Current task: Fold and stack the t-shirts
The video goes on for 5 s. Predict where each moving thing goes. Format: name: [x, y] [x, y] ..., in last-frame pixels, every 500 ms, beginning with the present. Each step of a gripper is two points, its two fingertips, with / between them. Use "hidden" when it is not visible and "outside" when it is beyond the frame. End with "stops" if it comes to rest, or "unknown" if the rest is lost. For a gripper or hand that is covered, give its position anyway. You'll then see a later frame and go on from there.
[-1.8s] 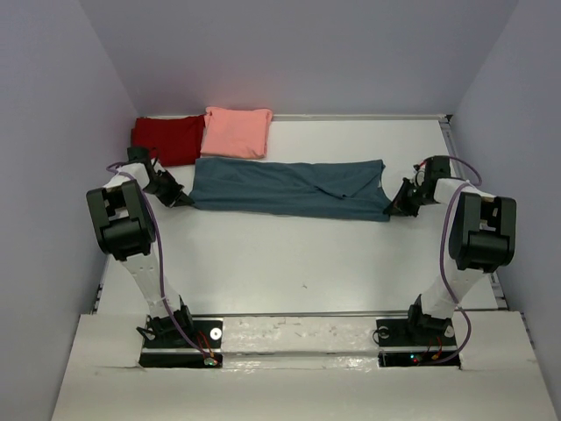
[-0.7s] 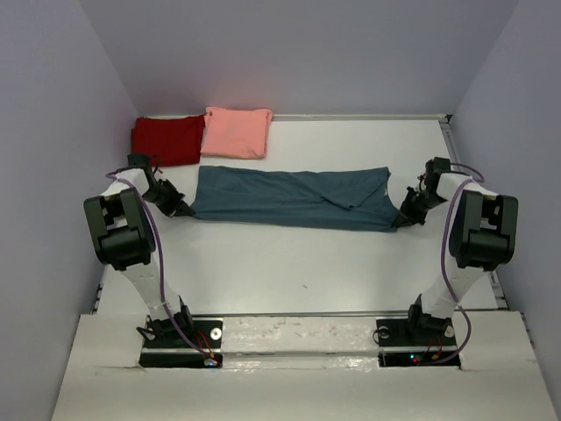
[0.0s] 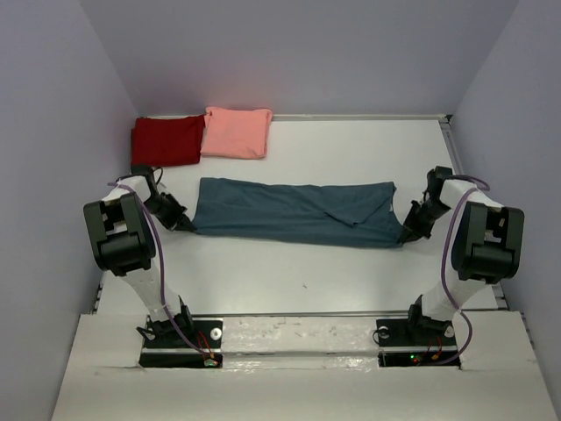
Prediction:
left gripper: [196, 228]/[195, 231] [198, 221]/[185, 237] [232, 218]/[218, 230] [265, 214]/[252, 224] [299, 211]/[285, 218] [319, 224]/[308, 229] [312, 229]/[307, 231] [307, 232]/[304, 232] stops
right gripper: [397, 241]/[399, 243] [399, 223]/[422, 238] [378, 221]/[399, 234] [358, 220]/[376, 230] [338, 218]/[352, 226] [337, 221]/[355, 228] [339, 220]/[351, 226] [342, 218]/[345, 221] [336, 203]/[339, 205] [330, 187]/[333, 189] [331, 175]/[340, 179]

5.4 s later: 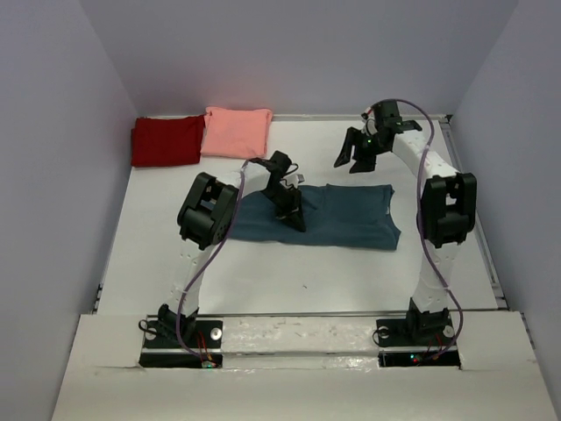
teal blue t-shirt: [295, 214] [293, 213] [293, 213] [293, 213] [293, 213] [294, 212] [292, 211] [283, 215] [284, 222] [289, 219] [294, 219]
left gripper: [306, 231]/[303, 232] [296, 199]/[288, 204] [268, 196]/[257, 203] [250, 198]/[237, 205] [247, 208]/[234, 215] [241, 215]/[238, 216] [242, 222]/[240, 223] [245, 243]/[243, 245] [266, 265]/[263, 265] [284, 270]/[281, 271] [300, 268]/[297, 268]
right gripper: [334, 167]/[349, 173] [357, 201]/[359, 203] [353, 216]/[356, 217] [352, 226]/[354, 227] [352, 228]/[354, 230] [351, 228]/[353, 229] [350, 222]/[352, 224] [344, 204]/[347, 206] [334, 183]/[336, 185] [320, 166]/[323, 168] [313, 158]/[315, 160]

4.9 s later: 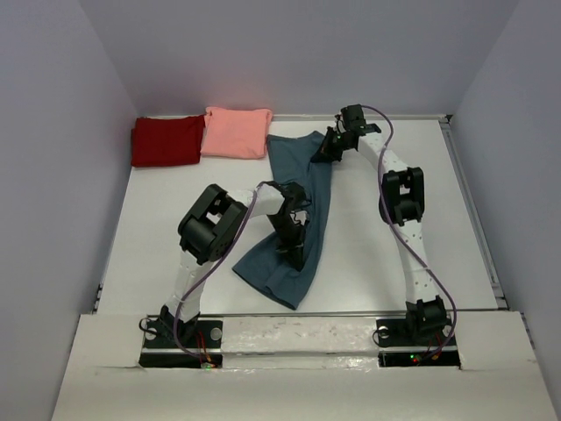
teal blue t-shirt: [293, 220] [298, 212] [306, 202] stops
left gripper: [302, 268]/[299, 269] [293, 264]/[291, 265] [276, 248]/[272, 249] [260, 223]/[249, 227] [254, 218]/[233, 226] [255, 235]/[235, 242] [255, 241]/[235, 248] [259, 244]/[242, 251] [264, 248]/[246, 254] [259, 255]/[240, 262] [255, 259]/[241, 265]
right gripper: [311, 160]/[313, 161] [319, 153]/[321, 155] [328, 140]/[334, 145] [332, 141]/[345, 152] [337, 195]/[354, 207] [326, 268]/[346, 281] [316, 280]/[334, 292] [310, 279]/[322, 289] [308, 281]/[315, 287] stops

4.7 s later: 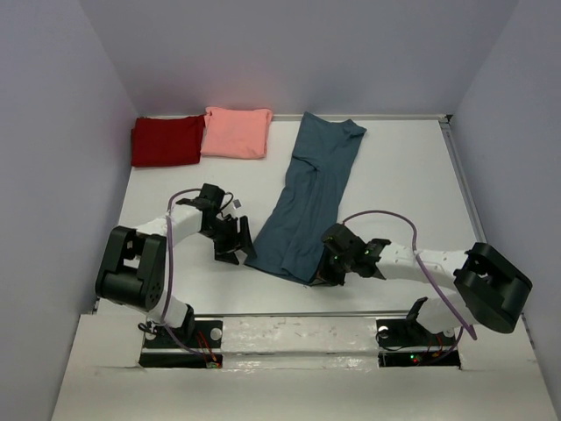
teal blue t-shirt: [309, 200] [309, 200] [309, 200] [312, 202] [319, 209] [324, 215] [326, 212] [325, 206] [324, 198] [324, 193] [324, 191]
left gripper: [256, 257]/[238, 264] [254, 259]/[243, 265] [253, 263]/[247, 266] [256, 266]/[254, 268] [275, 276]/[273, 278] [295, 280]/[292, 281] [297, 269]/[295, 271] [291, 256]/[288, 257] [288, 243]/[285, 245] [289, 229]/[287, 231] [289, 216]/[287, 218]
right gripper: [309, 283]/[312, 286] [309, 283]/[311, 285] [311, 283]/[313, 285] [317, 287]/[319, 288] [330, 295]/[333, 297] [343, 300]/[346, 302] [349, 295]/[352, 297] [349, 282]/[352, 284] [352, 269]/[355, 270] [356, 241]/[358, 242] [353, 226]/[355, 228]

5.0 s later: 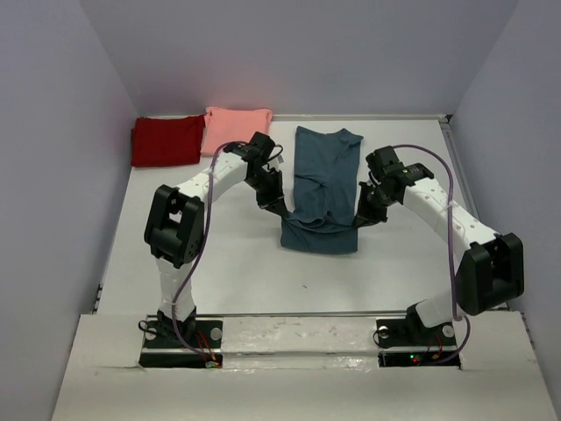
teal blue t-shirt: [324, 191] [324, 189] [324, 188] [324, 185] [325, 184] [325, 183] [325, 182] [325, 181] stops
left gripper: [289, 215]/[287, 217] [293, 203]/[290, 203] [293, 198]/[290, 200] [293, 189]/[290, 191] [294, 187]/[291, 188] [294, 184]/[292, 185] [295, 182]/[293, 184] [296, 182]/[293, 184] [295, 178]/[291, 181] [293, 158]/[280, 164] [293, 149]/[276, 158]
right gripper: [352, 225]/[355, 227] [352, 214]/[355, 216] [354, 209]/[357, 210] [355, 201]/[358, 203] [354, 197]/[357, 199] [354, 194]/[356, 195] [352, 192]/[354, 194] [350, 191]/[353, 193] [351, 183]/[355, 185] [351, 170]/[361, 174] [352, 169]/[359, 172]

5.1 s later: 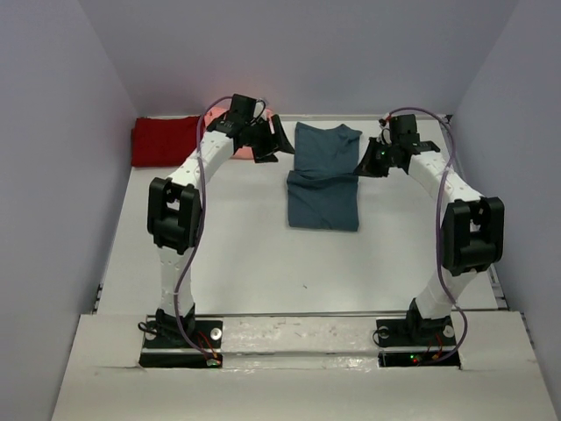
left gripper: [295, 153]/[278, 161] [298, 170]/[296, 173] [305, 175]/[303, 178] [310, 179]/[308, 182] [311, 181]/[309, 183] [312, 182]/[310, 185] [305, 185]/[301, 188] [296, 202]/[288, 206] [287, 219]/[274, 224] stops
right gripper: [353, 173]/[356, 175] [345, 179]/[347, 182] [340, 176]/[342, 179] [339, 175]/[340, 177] [342, 175]/[344, 178] [345, 175]/[348, 178] [346, 197]/[350, 200] [346, 213]/[355, 218] [347, 229]/[361, 236] [349, 231]/[361, 238] [350, 223]/[357, 226]

